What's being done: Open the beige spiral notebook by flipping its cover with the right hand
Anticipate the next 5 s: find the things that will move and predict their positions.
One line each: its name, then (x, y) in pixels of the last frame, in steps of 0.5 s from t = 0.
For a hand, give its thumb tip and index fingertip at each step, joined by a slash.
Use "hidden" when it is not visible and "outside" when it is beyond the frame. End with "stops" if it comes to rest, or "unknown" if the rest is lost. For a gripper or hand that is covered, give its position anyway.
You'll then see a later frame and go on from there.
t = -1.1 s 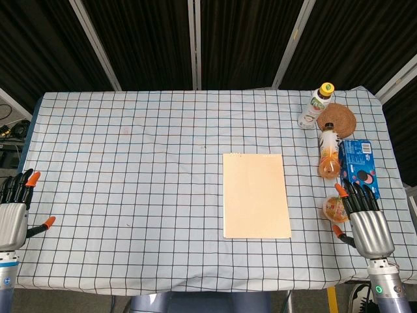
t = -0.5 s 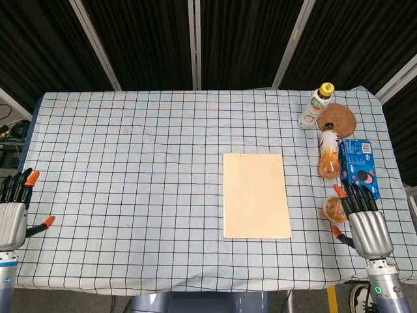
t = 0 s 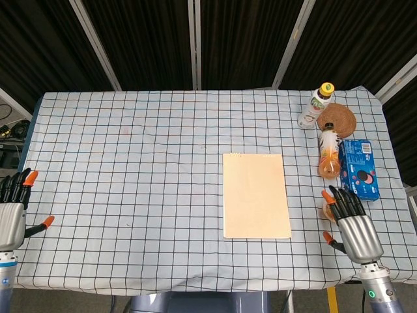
beige spiral notebook: (255, 196) (255, 196) (255, 196) (255, 196) (255, 196) (254, 195) (253, 194) (252, 193) (250, 196) (255, 210) (263, 228)
left robot hand: (53, 217)/(36, 171) (51, 217)/(35, 171) (48, 216)/(29, 171) (45, 214)/(25, 169) (45, 214)/(25, 169) (48, 215)/(28, 170) (48, 215)/(29, 170) (47, 214)/(25, 169) stops
right robot hand: (324, 233)/(323, 192) (298, 245)/(288, 207) (285, 246)/(274, 209) (286, 243)/(276, 208) (288, 241)/(278, 208) (287, 237)/(277, 207) (285, 234)/(274, 205) (278, 228)/(268, 202) (274, 224)/(267, 206) (278, 233)/(273, 220) (286, 249)/(282, 237)

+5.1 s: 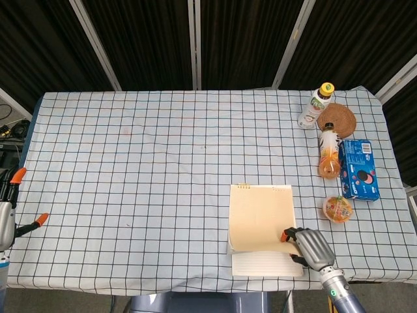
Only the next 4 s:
beige spiral notebook: (264, 231) (268, 233) (267, 227) (268, 214) (267, 198) (265, 185) stops
left robot hand: (47, 215)/(25, 169) (46, 213)/(24, 167) (45, 208)/(23, 163) (44, 203)/(21, 158) (41, 201)/(17, 156) (39, 200)/(14, 155) (41, 201)/(18, 155) (43, 203)/(20, 157) (48, 208)/(26, 162)
right robot hand: (287, 251)/(283, 239) (292, 245)/(288, 234) (296, 213)/(291, 204) (292, 167)/(290, 159) (287, 138)/(287, 129) (283, 118)/(283, 104) (275, 134)/(276, 93) (284, 147)/(286, 106) (318, 193)/(325, 151)

